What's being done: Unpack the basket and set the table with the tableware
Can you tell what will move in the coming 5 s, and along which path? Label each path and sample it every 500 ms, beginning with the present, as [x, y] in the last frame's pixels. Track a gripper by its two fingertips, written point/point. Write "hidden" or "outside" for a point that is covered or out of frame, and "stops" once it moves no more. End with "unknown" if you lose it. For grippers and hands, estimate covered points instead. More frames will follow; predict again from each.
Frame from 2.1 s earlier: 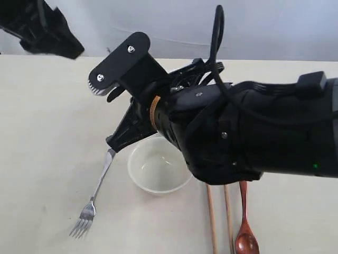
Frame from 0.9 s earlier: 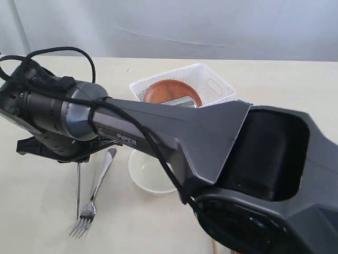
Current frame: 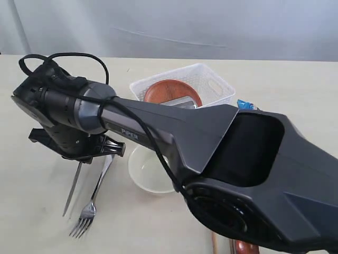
steel cup: [177, 108] [177, 108] [177, 108] [177, 108] [177, 108] [177, 108] [177, 108] [177, 108] [177, 108] [179, 107] [170, 98]
robot's right gripper: [85, 161]/[87, 162] [84, 167]/[86, 167] [86, 170]/[88, 171] [76, 168]/[97, 172] [68, 155]/[91, 156] outside [182, 83]/[209, 73] [159, 106]/[182, 96] [156, 112]/[177, 100] [170, 108]/[187, 98] [178, 92]/[180, 90]

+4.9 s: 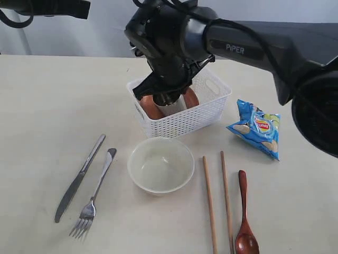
steel cup: [171, 105] [165, 71] [117, 106] [118, 115] [122, 115] stops
brown round plate: [170, 101] [170, 101] [170, 101] [171, 100] [174, 98] [176, 97] stops
white plastic basket: [179, 100] [179, 100] [179, 100] [180, 100] [184, 99] [186, 98] stops
robot's left gripper: outside [59, 1]/[59, 1] [22, 23]/[22, 23] [23, 27]/[23, 27] [23, 27]/[23, 27] [24, 30]/[24, 30] [23, 37]/[23, 37] [23, 36]/[23, 36] [22, 32]/[22, 32] stops
robot's right gripper: [179, 93]/[181, 92] [173, 57]/[175, 56] [121, 96]/[123, 95] [122, 106]/[124, 105] [125, 108]/[137, 103] [116, 79]/[139, 68] [184, 55]/[205, 49] [206, 52]/[223, 48] [203, 70]/[212, 67] [182, 83]/[192, 78] [184, 81]/[194, 75]

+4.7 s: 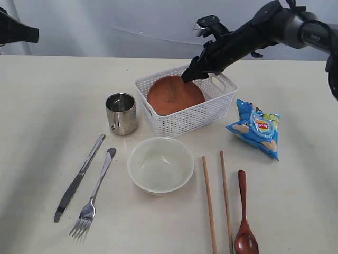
brown round plate: [176, 97] [178, 97] [176, 97] [172, 97] [170, 89] [184, 59] [207, 74] [226, 120] [227, 140] [221, 123] [205, 114]
white plastic basket: [186, 98] [187, 99] [186, 99] [183, 100] [182, 99] [182, 99] [182, 99] [182, 99] [181, 99] [179, 97] [169, 88]
robot's right gripper: [182, 80]/[192, 74] [182, 85]/[192, 79] [183, 90]/[187, 87] [181, 89]/[184, 88] [183, 75]/[185, 74] [195, 34]/[198, 34] [249, 21]/[253, 23] [252, 107]/[256, 108] [256, 120]/[259, 122] [247, 111]/[251, 113] [228, 106]/[232, 107]

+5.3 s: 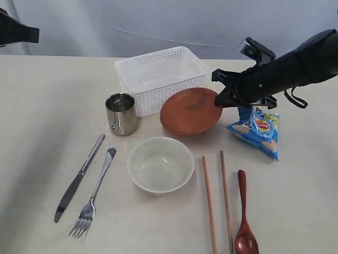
brown round plate: [191, 112] [191, 119] [193, 123] stops
blue chips bag: [257, 129] [257, 130] [264, 131] [266, 130] [266, 130] [256, 124] [233, 111] [211, 99] [207, 107] [206, 118] [204, 119]
robot's right gripper: [216, 102]/[219, 104] [216, 112]/[219, 114] [219, 116]/[222, 118] [233, 86]/[254, 89] [251, 115]/[273, 117] [252, 117]/[267, 119] [263, 96]/[263, 96] [208, 79]/[208, 79] [203, 106]/[203, 106] [199, 109]/[199, 109] [190, 111]/[201, 111]

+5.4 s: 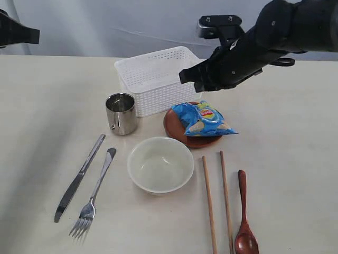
blue chips bag: [202, 120] [200, 122] [198, 125] stops
robot's left gripper: [22, 32]/[22, 32] [22, 32]/[22, 32] [22, 32]/[22, 32] [22, 32]/[22, 32] [38, 101]/[38, 101] [70, 135]/[70, 135] [61, 141]/[62, 141] [70, 145]/[73, 147] [68, 153]/[86, 160] [76, 165]/[92, 173] [76, 167]/[92, 175]
robot's right gripper: [196, 89]/[206, 88] [202, 109]/[202, 109] [197, 120]/[197, 120] [198, 87]/[198, 87] [242, 87]/[242, 87] [288, 65]/[288, 65] [286, 65]/[287, 65] [285, 66]/[285, 66] stops

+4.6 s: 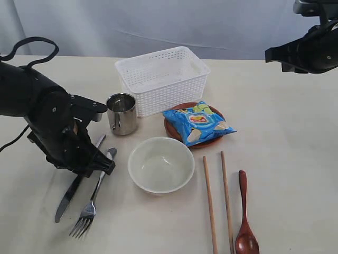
steel table knife: [80, 178] [80, 178] [78, 178] [75, 185] [78, 188] stops
steel fork: [95, 194] [95, 194] [95, 194] [95, 194] [95, 194] [95, 194] [95, 194] [95, 194] [95, 194] [98, 193] [104, 189]
robot's left gripper: [76, 167]/[92, 174] [76, 167]/[93, 175] [78, 170]/[92, 176] [78, 180]/[84, 180] [68, 174]/[95, 174] [96, 174]/[123, 179] [87, 180]/[112, 186] [95, 180]/[111, 185] [98, 187]/[106, 190] [103, 187]/[104, 188] [108, 182]/[110, 182]
robot's right gripper: [284, 68]/[284, 68] [283, 68]/[283, 68] [283, 69]/[283, 69] [283, 70]/[283, 70] [282, 71]/[283, 71] [282, 72]/[282, 72] [282, 74]/[282, 74] stops

